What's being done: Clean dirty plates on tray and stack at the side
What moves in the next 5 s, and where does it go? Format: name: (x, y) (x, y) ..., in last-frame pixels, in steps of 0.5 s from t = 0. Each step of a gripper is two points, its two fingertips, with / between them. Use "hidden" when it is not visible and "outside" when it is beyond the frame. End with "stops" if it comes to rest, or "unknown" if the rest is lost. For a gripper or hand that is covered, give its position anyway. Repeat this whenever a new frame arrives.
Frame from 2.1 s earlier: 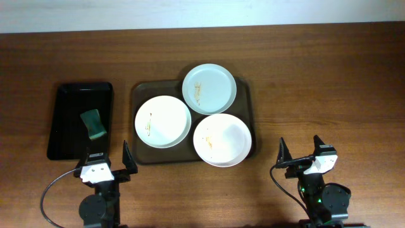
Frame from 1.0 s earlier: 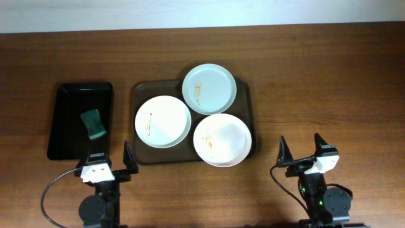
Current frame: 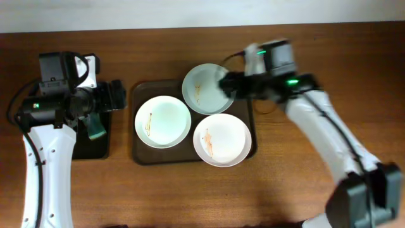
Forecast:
green sponge: (93, 124) (93, 124) (93, 124) (90, 119) (97, 110) (127, 111) (149, 128) (145, 132) (142, 125) (152, 114) (148, 118)
robot's left gripper: (92, 97)/(126, 91) (79, 108)/(108, 97) (84, 120)/(105, 110) (96, 126)/(97, 125) (90, 105)/(90, 105) (145, 115)/(145, 115) (166, 119)/(166, 119) (150, 119)/(150, 119) (165, 109)/(165, 109) (154, 112)/(154, 112) (153, 104)/(153, 104)
robot's right gripper: (223, 85)/(244, 85) (182, 116)/(193, 115) (188, 119)/(188, 119) stops

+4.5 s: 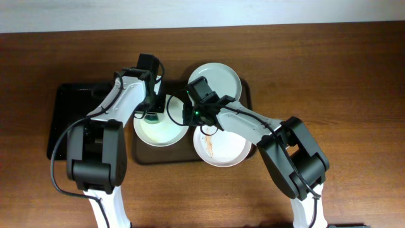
white plate: (161, 120) (161, 121) (160, 122) (159, 124) (158, 126) (186, 112) (208, 96) (208, 81) (246, 94) (285, 107) (301, 112)
green sponge: (152, 114) (148, 118) (144, 123) (143, 115) (144, 99) (145, 99) (146, 98) stops
robot's left gripper: (154, 112)/(154, 112) (153, 104)/(153, 104) (159, 127)/(159, 127) (139, 107)/(139, 107) (145, 95)/(145, 95) (148, 94)/(148, 94) (148, 94)/(148, 94) (148, 94)/(148, 94) (148, 93)/(148, 93) stops
robot's right gripper: (188, 117)/(189, 117) (188, 118)/(189, 118) (187, 119)/(187, 119) (187, 119)/(187, 119) (184, 125)/(185, 125) (211, 108)/(211, 108) (240, 86)/(240, 86) (218, 84)/(218, 84) (254, 85)/(254, 85) (332, 119)/(332, 119) (267, 112)/(283, 117)

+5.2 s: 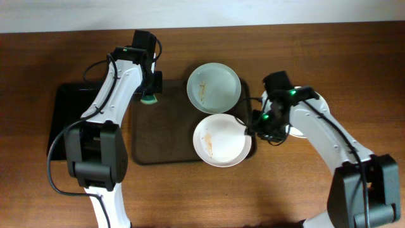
pale pink plate: (222, 140) (211, 141) (188, 132) (174, 127) (172, 126) (172, 123) (172, 122) (173, 128) (192, 130) (229, 112) (228, 104)
green sponge: (149, 96) (149, 96) (146, 101) (150, 112) (159, 126) (166, 126) (164, 124) (151, 117) (146, 98) stops
robot's left gripper: (150, 91)/(150, 91) (150, 91)/(150, 91) (146, 102)/(146, 102) (151, 110)/(151, 110) (167, 135)/(167, 135) (148, 120)/(148, 120) (178, 136)/(178, 136) (155, 113)/(155, 113) (146, 91)/(146, 91) stops
robot's right gripper: (246, 134)/(261, 137) (240, 144)/(241, 144) (197, 131)/(208, 133) (200, 127)/(200, 127) (200, 127)/(200, 127) (196, 127)/(196, 127) (199, 126)/(199, 126) (198, 126)/(198, 126) (215, 128)/(215, 128) (262, 112)/(262, 112) (258, 101)/(258, 100)

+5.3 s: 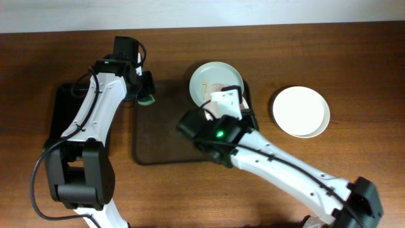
pale pink plate: (227, 106) (305, 100) (307, 104) (304, 107) (301, 111) stops
pale blue plate: (216, 87) (216, 87) (217, 92) (218, 98) (220, 104) (207, 108) (193, 112) (189, 113) stops
green sponge: (146, 98) (146, 98) (146, 98) (146, 98) (146, 98) (147, 100) (148, 103) (175, 110) (178, 100) (177, 106) (177, 119)
robot's left gripper: (146, 91)/(146, 91) (146, 91)/(146, 91) (146, 91)/(146, 91) (145, 92)/(145, 92) (145, 92)/(145, 92) (145, 92)/(145, 92) (145, 94)/(145, 94) (177, 103)/(177, 103) (176, 102)/(176, 102) (176, 102)/(176, 102) (178, 130)/(178, 130)
robot's right gripper: (252, 111)/(252, 111) (347, 110)/(347, 110) (315, 116)/(328, 123) (230, 100)/(238, 103) (238, 105)/(249, 108) (235, 112)/(236, 112) (216, 112)/(220, 113) (215, 114)/(215, 114) stops

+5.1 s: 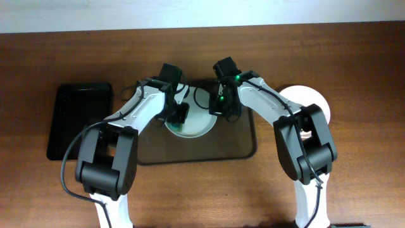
pale blue plate: (190, 112) (190, 109) (185, 122) (188, 111) (192, 113) (221, 101) (223, 90) (252, 99) (299, 109) stops
green sponge: (177, 123) (187, 94) (167, 124) (183, 118) (166, 110) (159, 94) (159, 94) (160, 94) (158, 90) (132, 101) (99, 119)
robot's left gripper: (181, 121)/(181, 121) (192, 83)/(192, 83) (169, 121)/(169, 121) (190, 111)/(190, 111) (170, 107)/(170, 107) (163, 89)/(163, 89) (163, 89)/(163, 89) (163, 89)/(163, 89) (163, 87)/(163, 87) (105, 76)/(105, 76) (94, 119)/(103, 116)
robot's right gripper: (215, 114)/(215, 114) (215, 112)/(216, 112) (211, 116)/(212, 116) (215, 113)/(215, 113) (213, 115)/(213, 115) (254, 102)/(254, 102) (241, 88)/(241, 88) (281, 93)/(281, 93) (324, 125)/(325, 126) (307, 95)/(325, 106) (286, 94)/(308, 105)

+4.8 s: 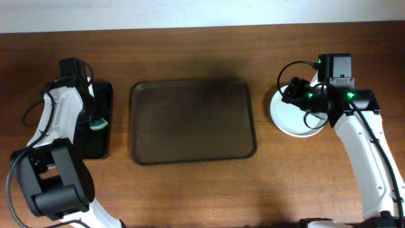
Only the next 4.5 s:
robot's left gripper: (97, 116)/(97, 116) (67, 103)/(98, 91) (52, 92)/(86, 79) (52, 92)/(87, 79) (52, 92)/(86, 79) (52, 92)/(86, 79) (87, 136)/(123, 130) (101, 144)/(136, 145) stops
robot's right gripper: (286, 93)/(308, 103) (288, 93)/(313, 103) (338, 104)/(384, 114) (304, 115)/(345, 112) (289, 135)/(320, 136) stops

